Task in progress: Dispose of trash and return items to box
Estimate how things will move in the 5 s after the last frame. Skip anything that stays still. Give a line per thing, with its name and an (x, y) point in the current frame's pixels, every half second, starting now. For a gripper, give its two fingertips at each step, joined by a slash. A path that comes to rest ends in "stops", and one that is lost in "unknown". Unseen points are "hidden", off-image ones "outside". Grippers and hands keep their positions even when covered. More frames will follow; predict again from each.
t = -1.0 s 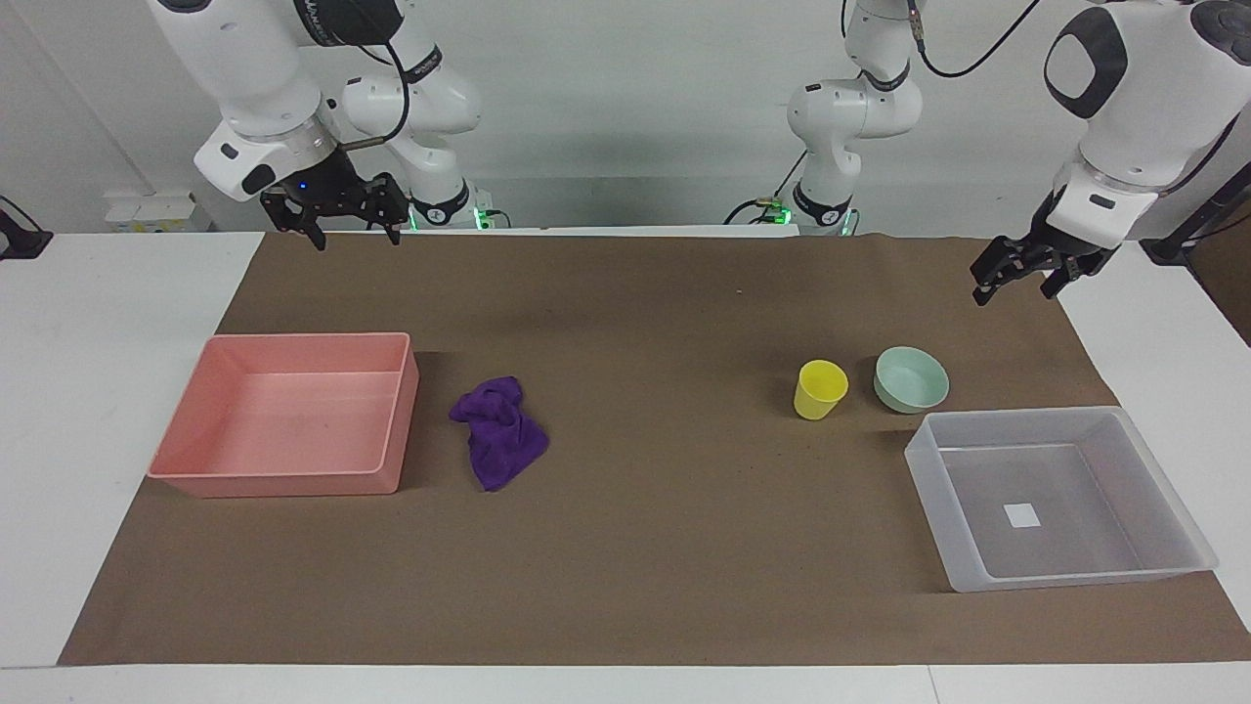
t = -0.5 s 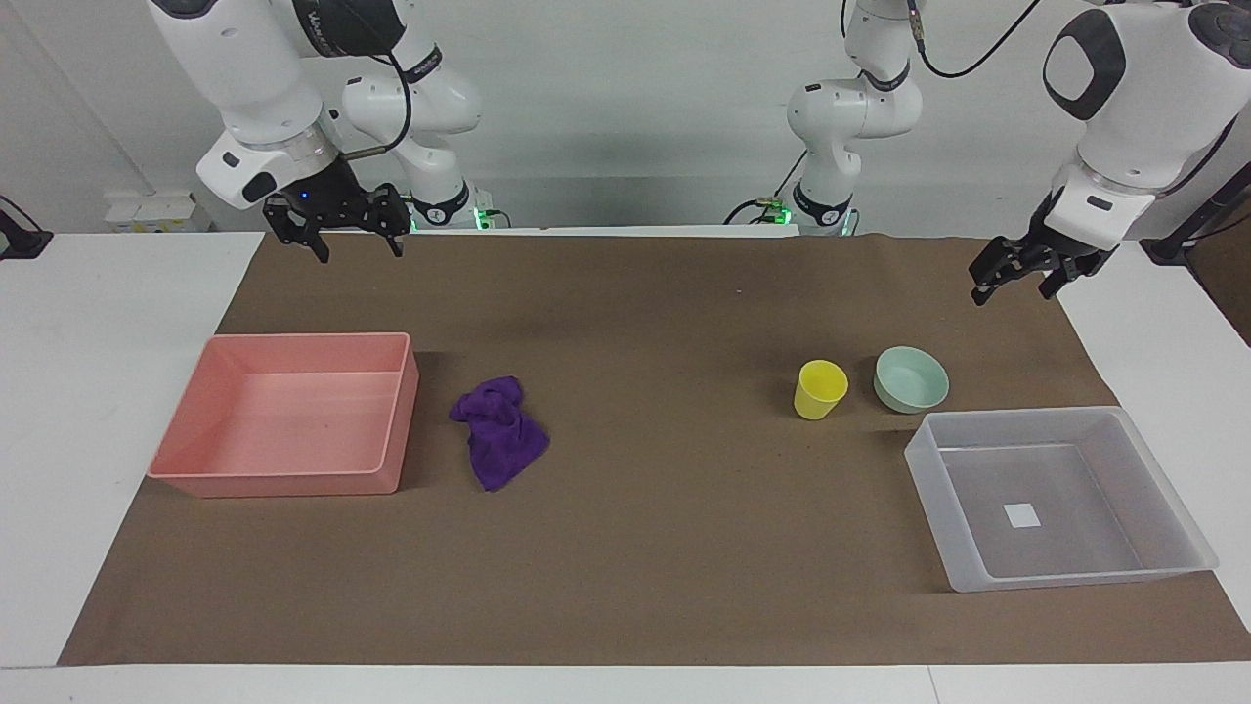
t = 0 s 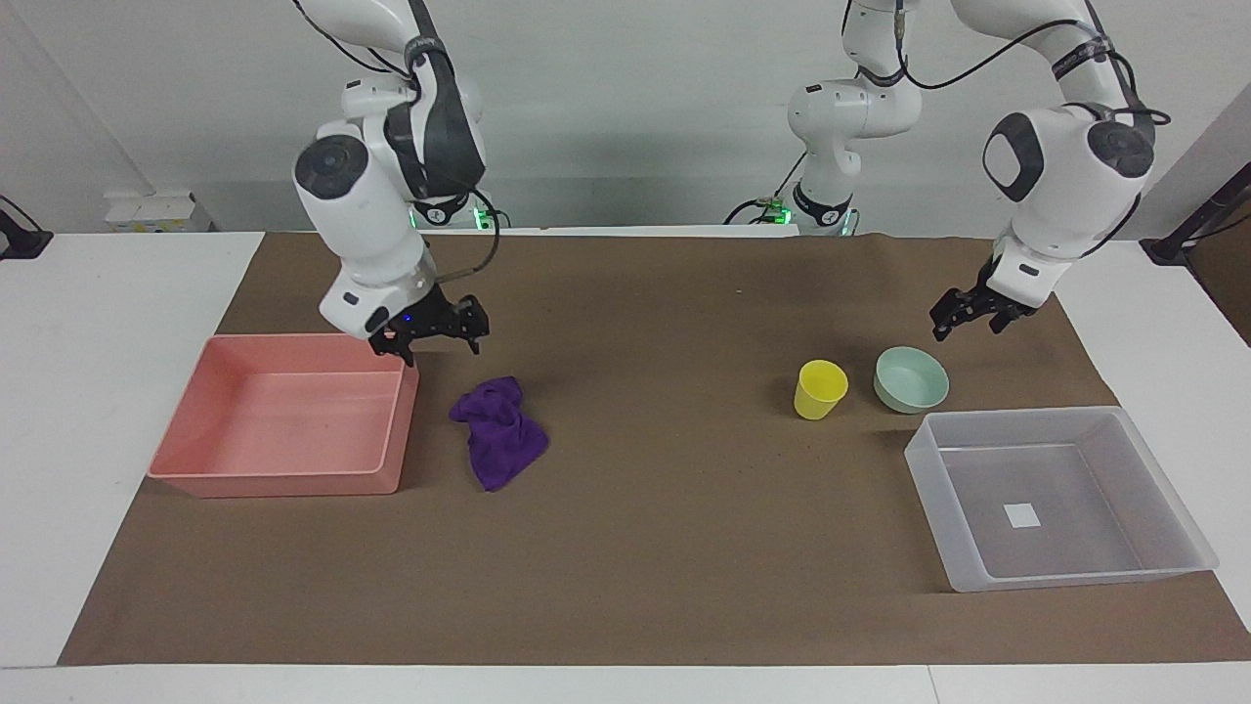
purple cloth: (498, 432) (499, 434) (491, 432) (456, 412) (363, 364) (345, 382) (355, 407) stops
pale green bowl: (911, 379) (907, 376) (908, 362) (937, 355) (997, 421) (991, 481) stops
robot's left gripper: (943, 336)/(995, 328) (910, 368)/(942, 362) (927, 366)/(929, 366) (972, 344)/(974, 344) (1031, 410)/(1033, 409) (1021, 474)/(1023, 473) (1023, 480)/(1061, 468) (908, 413)/(964, 400) (849, 379)/(901, 368) (828, 376)/(875, 368) (842, 380)/(848, 379)
robot's right gripper: (413, 360)/(473, 349) (458, 435)/(508, 422) (479, 434)/(487, 432) (443, 389)/(447, 388) (345, 335)/(350, 334) (320, 363)/(323, 362) (338, 392)/(344, 392) (319, 389)/(368, 383) (320, 326)/(377, 314) (315, 266)/(378, 253) (311, 259)/(378, 246)

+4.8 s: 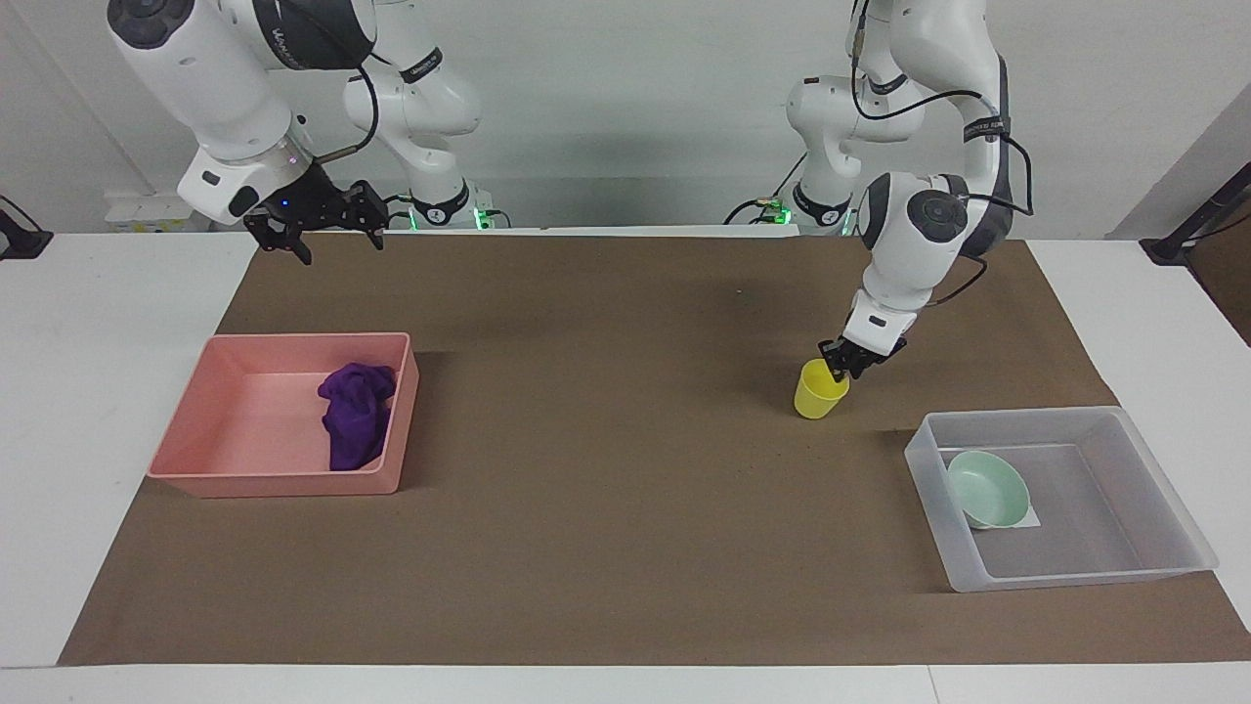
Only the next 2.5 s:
yellow cup: (821, 389) (862, 396) (920, 411) (1002, 451) (984, 461) (986, 465)
robot's left gripper: (836, 380)/(856, 376) (851, 385)/(853, 384) (955, 401)/(957, 400) (1037, 437)/(1038, 436) (1004, 443)/(1007, 442) (1008, 414)/(1047, 394)

